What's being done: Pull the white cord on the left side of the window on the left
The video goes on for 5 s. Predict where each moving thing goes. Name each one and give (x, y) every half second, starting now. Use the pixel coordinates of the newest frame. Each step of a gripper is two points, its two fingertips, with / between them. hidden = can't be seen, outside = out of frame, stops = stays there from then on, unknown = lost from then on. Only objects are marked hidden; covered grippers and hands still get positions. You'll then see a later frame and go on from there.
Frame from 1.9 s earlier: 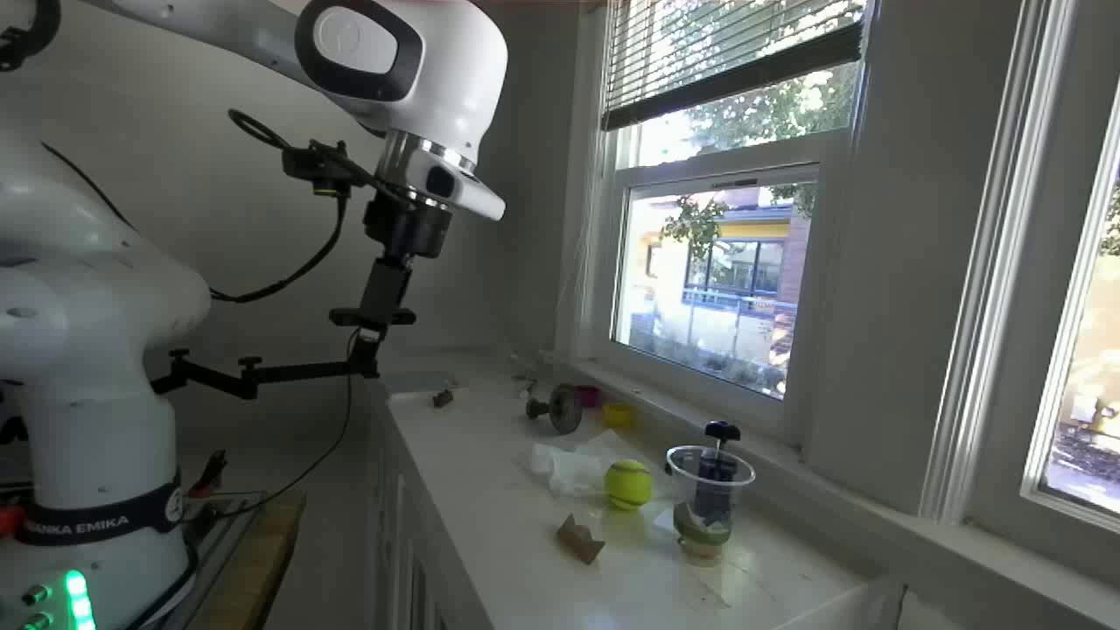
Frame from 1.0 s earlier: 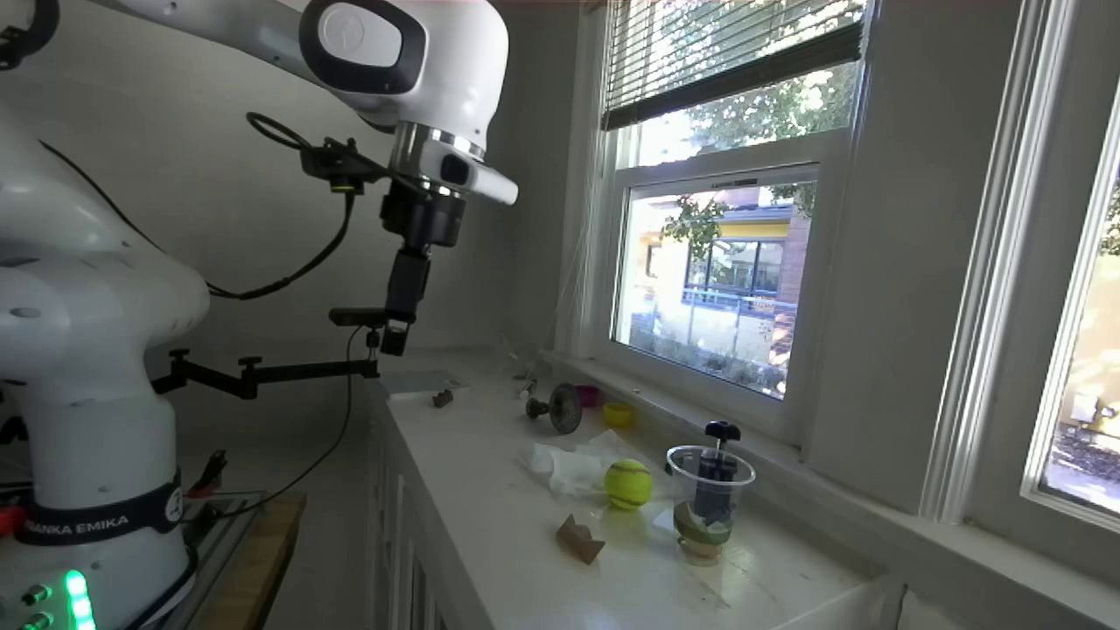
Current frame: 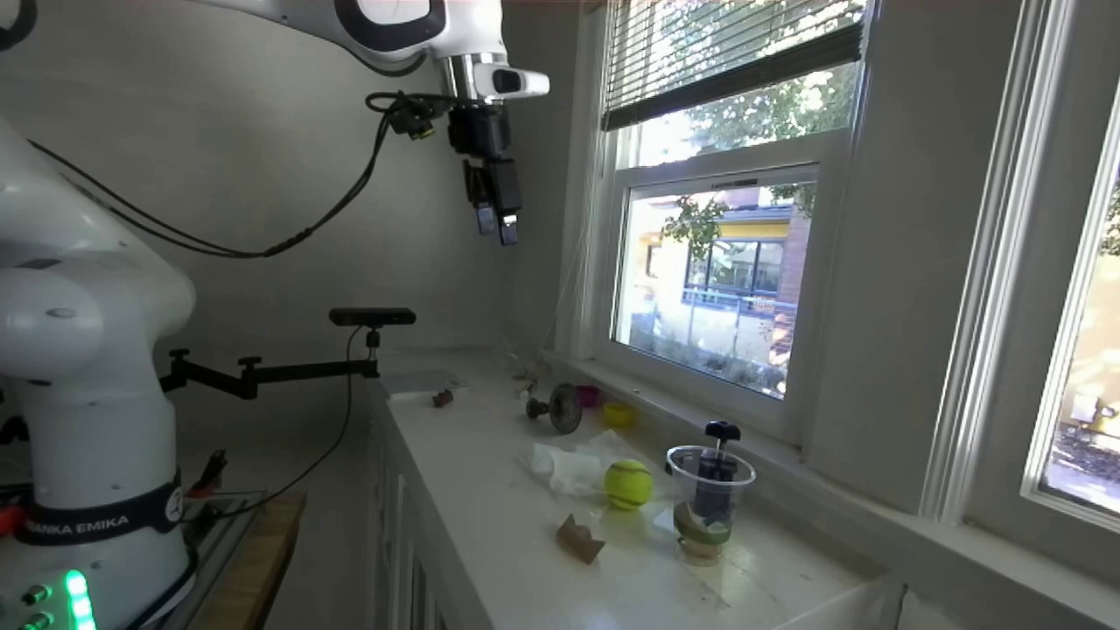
gripper: (510, 244)/(491, 235) (510, 246)/(491, 237) (566, 209)/(537, 207) (596, 166)/(558, 172) (597, 155)/(560, 162) (601, 167)/(565, 172) (611, 176)/(580, 179) (605, 173)/(593, 174) (597, 174)/(596, 174) (605, 174)/(596, 175) (612, 168)/(583, 170)

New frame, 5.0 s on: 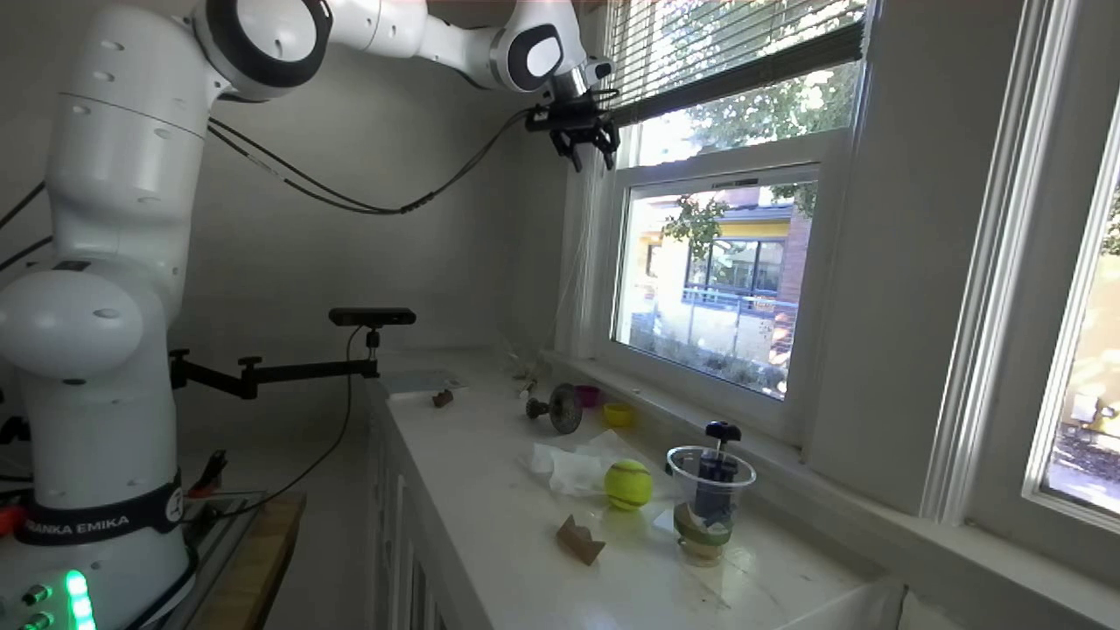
white pull cord: (585, 207) (585, 207) (585, 207) (586, 207) (592, 207) (608, 207) (616, 203) (609, 200) (606, 202) (597, 206) (595, 207)
white window blinds: (726, 49) (726, 49) (726, 49) (726, 49) (726, 49) (726, 49) (726, 49) (725, 46) (698, 32) (661, 20) (658, 19)
gripper: (612, 168)/(583, 170) (606, 168)/(576, 170) (605, 177)/(577, 177) (607, 188)/(584, 188) (598, 191)/(596, 191) (605, 192)/(604, 192) (629, 180)/(628, 180) (616, 160)/(615, 161) (615, 178)/(614, 178) (604, 215)/(603, 215) (600, 217)/(600, 217)

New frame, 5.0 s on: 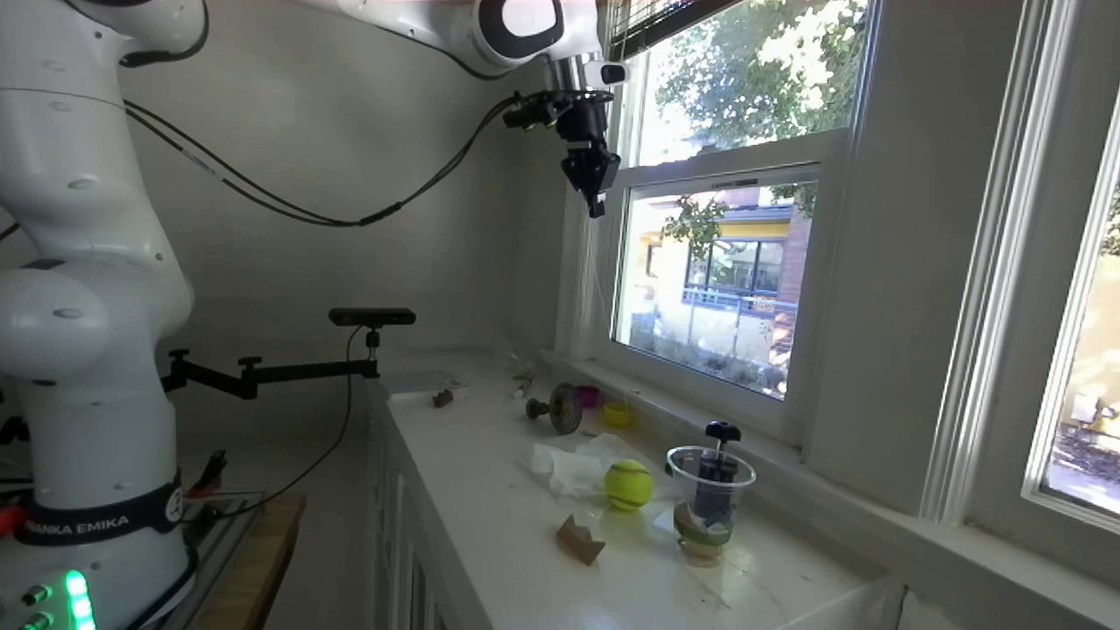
white pull cord: (595, 207) (606, 207) (610, 204) (626, 204) (662, 210) (678, 216) (661, 196) (645, 176) (609, 148) (609, 134) (608, 134)
white window blinds: (658, 19) (687, 29) (694, 31) (697, 32) (697, 33) (696, 35) (710, 52) (723, 68) (725, 97) (723, 117) (723, 130)
gripper: (600, 217)/(600, 217) (614, 182)/(613, 183) (624, 114)/(623, 115) (645, 99)/(645, 99) (689, 107)/(688, 108) (697, 118)/(696, 119) (701, 103)/(700, 103) (678, 36)/(678, 37) (640, 11)/(640, 12) (628, 1)/(628, 1) outside

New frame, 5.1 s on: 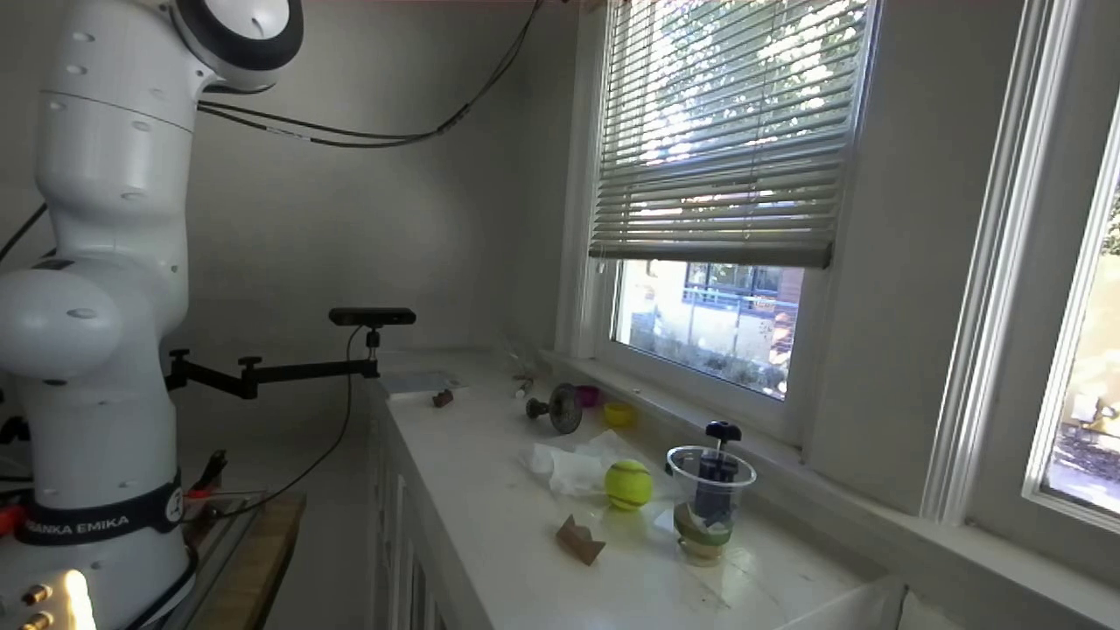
gripper: outside (657, 6)/(629, 25) (632, 84)/(583, 95) (595, 148)/(551, 145) (581, 190)/(542, 183) (585, 217)/(547, 208) (588, 237)/(552, 227) (595, 253)/(559, 242) (601, 257)/(565, 247) (600, 261)/(564, 251) (603, 272)/(567, 263)

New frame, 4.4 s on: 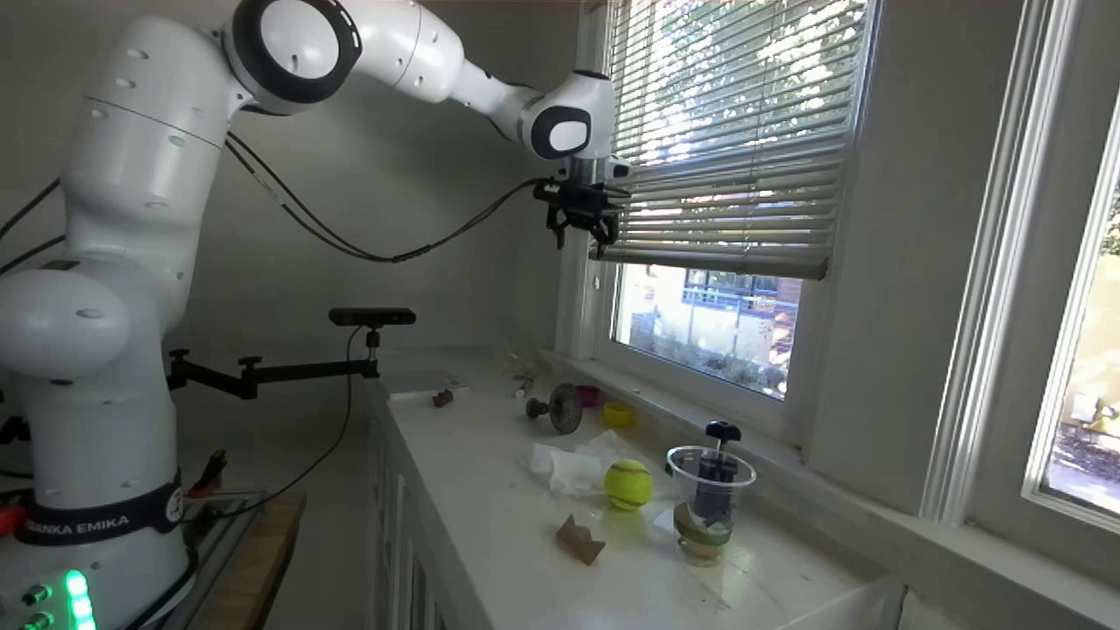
white pull cord: (604, 144) (604, 144) (604, 144) (605, 144) (609, 144) (606, 144) (606, 144) (607, 144) (609, 143) (611, 142) (633, 137)
gripper: (600, 259)/(564, 249) (600, 271)/(565, 262) (610, 269)/(575, 261) (609, 268)/(574, 262) (613, 271)/(579, 266) (610, 273)/(589, 270) (600, 273)/(598, 273) (608, 272)/(607, 272) (606, 266)/(606, 266) (609, 267)/(608, 267) (651, 253)/(650, 253)

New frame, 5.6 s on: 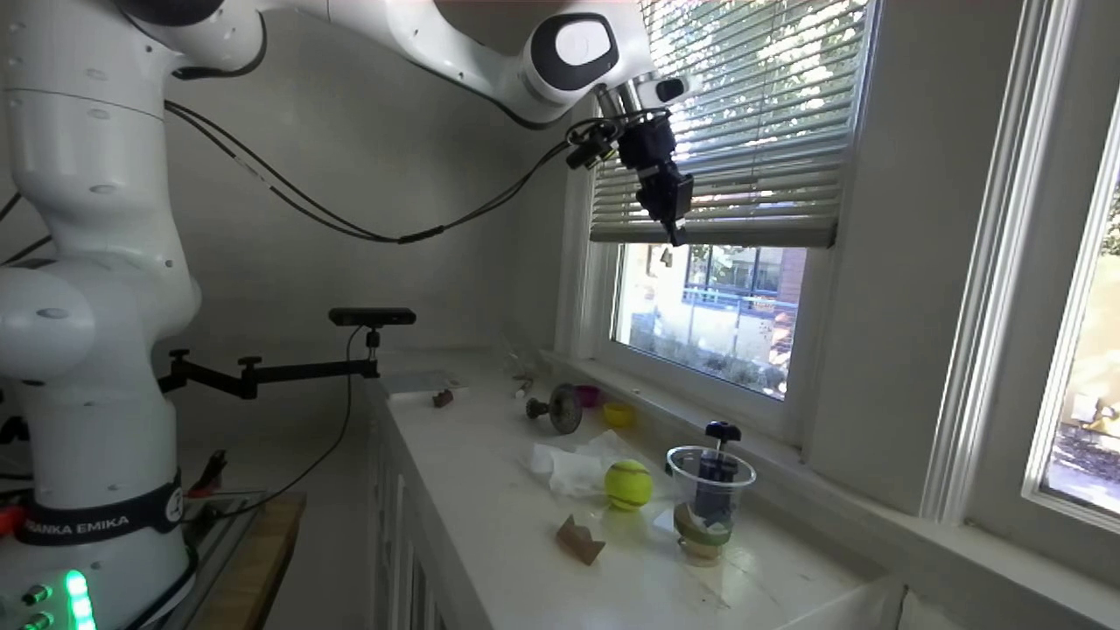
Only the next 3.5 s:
white pull cord: (655, 133) (661, 128) (671, 94) (669, 63) (662, 49) (624, 61) (591, 66) (590, 69)
white window blinds: (725, 122) (723, 121) (720, 151) (717, 183) (715, 197) stops
gripper: (683, 245)/(683, 245) (688, 247)/(688, 247) (703, 159)/(702, 160) (684, 98)/(684, 98) (669, 67)/(669, 68) (655, 64)/(640, 76) (622, 92)/(587, 100) (599, 143)/(564, 138)

